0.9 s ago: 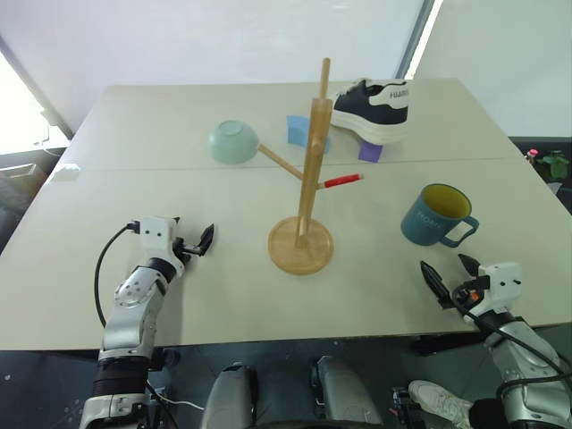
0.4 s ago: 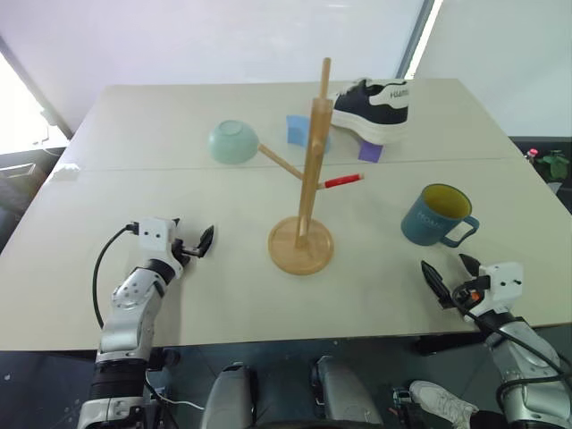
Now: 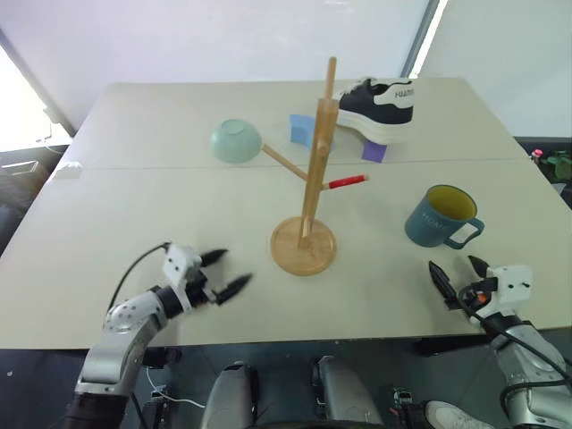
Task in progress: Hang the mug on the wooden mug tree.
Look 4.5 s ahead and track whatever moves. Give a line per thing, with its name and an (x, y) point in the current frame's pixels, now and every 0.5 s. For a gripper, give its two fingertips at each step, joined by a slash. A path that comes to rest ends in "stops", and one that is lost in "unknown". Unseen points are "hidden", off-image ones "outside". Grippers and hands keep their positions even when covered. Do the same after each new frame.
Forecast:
teal mug with yellow interior: (439, 215) (439, 215) (439, 215) (439, 215) (390, 246) (366, 232) (353, 220) (342, 212) (337, 223) (338, 219)
left gripper: (228, 250)/(252, 274) (265, 260)/(283, 296) (274, 267)/(291, 306) (275, 268)/(292, 309) (268, 264)/(285, 302) (258, 247)/(275, 283) (257, 230)/(276, 265) (260, 211)/(280, 247) (259, 208)/(280, 244) (192, 212)/(225, 223)
right gripper: (429, 261)/(468, 256) (448, 248)/(491, 247) (449, 239)/(493, 239) (453, 232)/(474, 233) (411, 233)/(418, 230) (381, 204)/(387, 197) (366, 189)/(371, 182) (353, 180)/(358, 173) (349, 186)/(359, 143) (389, 207)/(416, 192)

